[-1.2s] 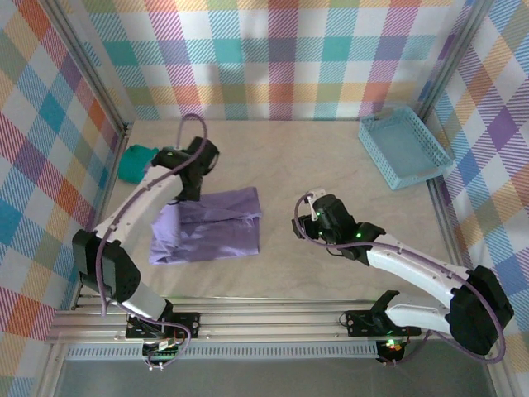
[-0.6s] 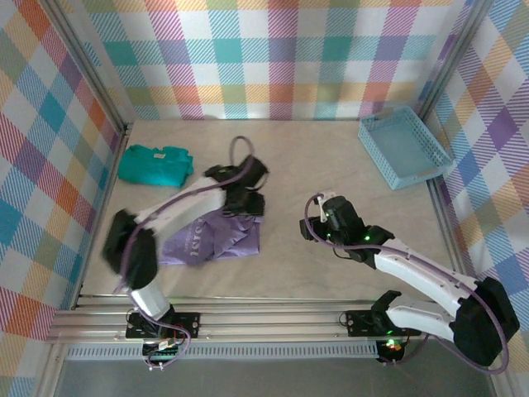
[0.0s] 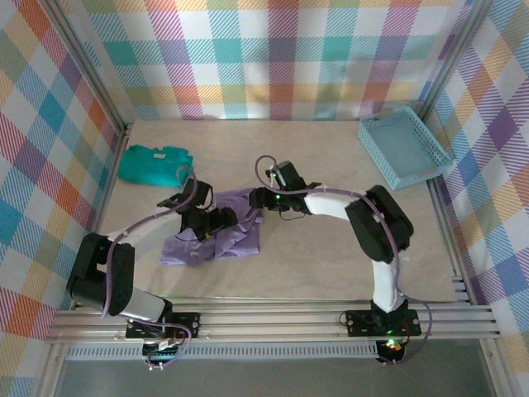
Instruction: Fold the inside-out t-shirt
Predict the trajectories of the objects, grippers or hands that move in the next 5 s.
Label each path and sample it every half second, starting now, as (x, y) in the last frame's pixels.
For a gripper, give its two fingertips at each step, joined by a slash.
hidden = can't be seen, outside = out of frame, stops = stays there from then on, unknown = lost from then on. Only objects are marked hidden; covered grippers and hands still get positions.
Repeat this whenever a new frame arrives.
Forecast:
purple t-shirt: (214, 229) (218, 230) (220, 230) (236, 234) (261, 242) (266, 243) (266, 243) (263, 239) (263, 161) (269, 139) (283, 201)
robot's left gripper: (216, 232)/(234, 223) (263, 239)/(281, 238) (192, 207)/(208, 195) (210, 241)/(227, 231) (255, 224)/(273, 220) (217, 215)/(239, 207) (229, 215)/(235, 212) (231, 206)/(232, 206) (233, 152)/(233, 151) (234, 152)/(234, 152) (256, 225)/(256, 225)
robot's right gripper: (252, 200)/(266, 202) (259, 182)/(270, 185) (239, 245)/(249, 241) (269, 228)/(276, 228) (311, 187)/(327, 189) (287, 203)/(307, 203) (284, 203)/(296, 203) (284, 199)/(284, 199) (294, 150)/(295, 150) (302, 140)/(303, 140) (314, 214)/(315, 214)

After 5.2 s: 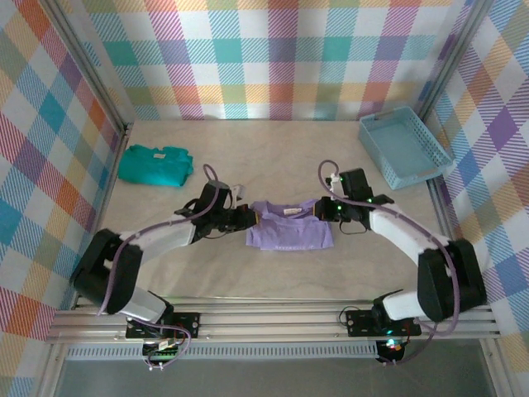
purple t-shirt: (289, 226) (293, 219) (296, 219) (296, 217) (267, 201) (200, 165) (179, 165) (158, 165) (152, 165) stops
robot's left gripper: (256, 219)/(256, 219) (249, 214)/(258, 211) (248, 224)/(269, 218) (275, 218)/(280, 217) (238, 189)/(240, 189) (181, 145)/(183, 146) (157, 133)/(159, 133) (122, 147)/(135, 151) (111, 154)/(142, 145) (148, 217)/(176, 206) (164, 203)/(191, 199)
robot's right gripper: (316, 211)/(317, 211) (313, 202)/(323, 202) (316, 200)/(336, 202) (314, 207)/(334, 209) (315, 201)/(335, 203) (311, 196)/(330, 198) (309, 198)/(328, 201) (309, 200)/(328, 203) (330, 185)/(359, 185) (350, 211)/(379, 209) (349, 194)/(378, 191)

